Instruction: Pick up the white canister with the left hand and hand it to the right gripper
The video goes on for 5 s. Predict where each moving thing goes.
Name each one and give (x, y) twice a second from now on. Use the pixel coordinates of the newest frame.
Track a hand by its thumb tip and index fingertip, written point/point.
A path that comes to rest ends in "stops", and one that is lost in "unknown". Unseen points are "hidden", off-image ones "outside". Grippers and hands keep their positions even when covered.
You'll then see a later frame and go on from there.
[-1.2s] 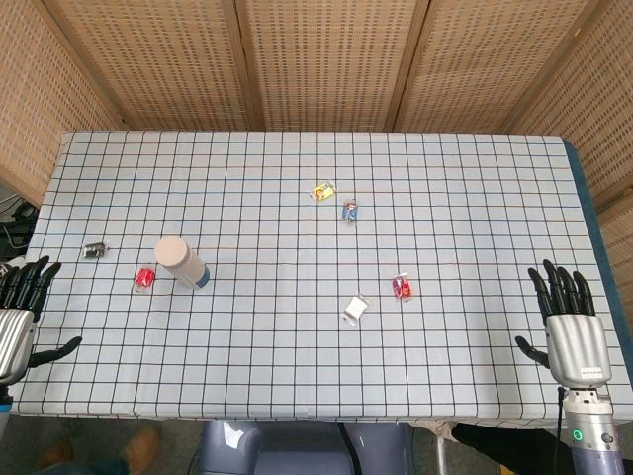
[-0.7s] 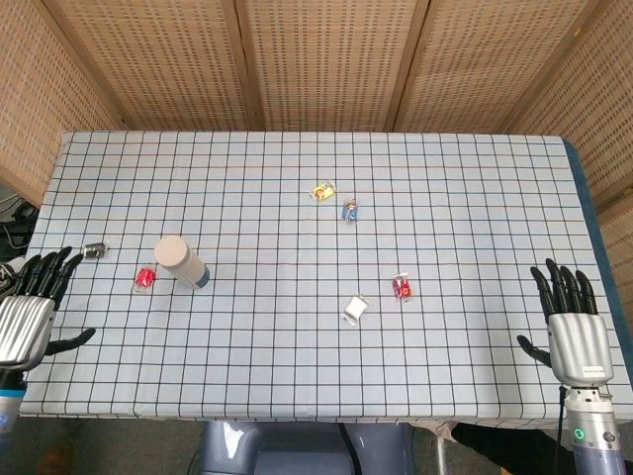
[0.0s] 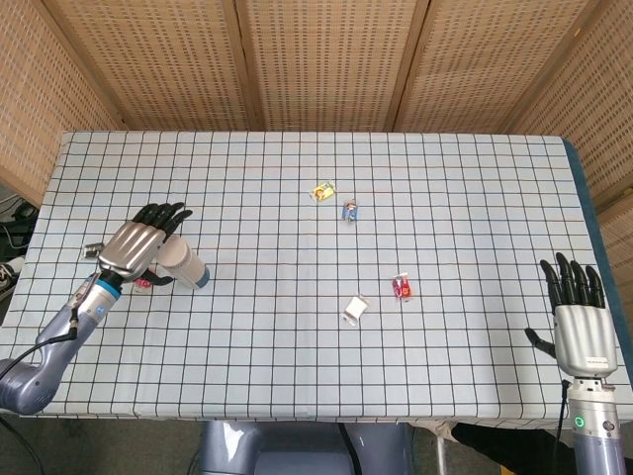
white canister with blue base: (182, 262) (182, 262) (207, 257) (266, 258) (309, 260) (328, 263) (335, 264) (338, 264) (347, 263) (358, 264) (363, 270)
left hand: (173, 279)/(192, 212) (181, 275)/(191, 235) (204, 273)/(213, 236) (262, 275)/(275, 236) (304, 277)/(319, 238) (324, 280)/(338, 240) (332, 283)/(346, 240) (332, 284)/(351, 220) (299, 273)/(317, 189) (225, 268)/(228, 178) (98, 309)/(69, 232)
right hand: (526, 330)/(541, 260) (530, 328)/(547, 258) (506, 332)/(523, 261) (431, 326)/(433, 252) (370, 319)/(365, 244) (338, 309)/(339, 233) (325, 296)/(328, 228) (324, 290)/(325, 227) (333, 289)/(338, 233) (343, 289)/(355, 242) (346, 294)/(360, 246)

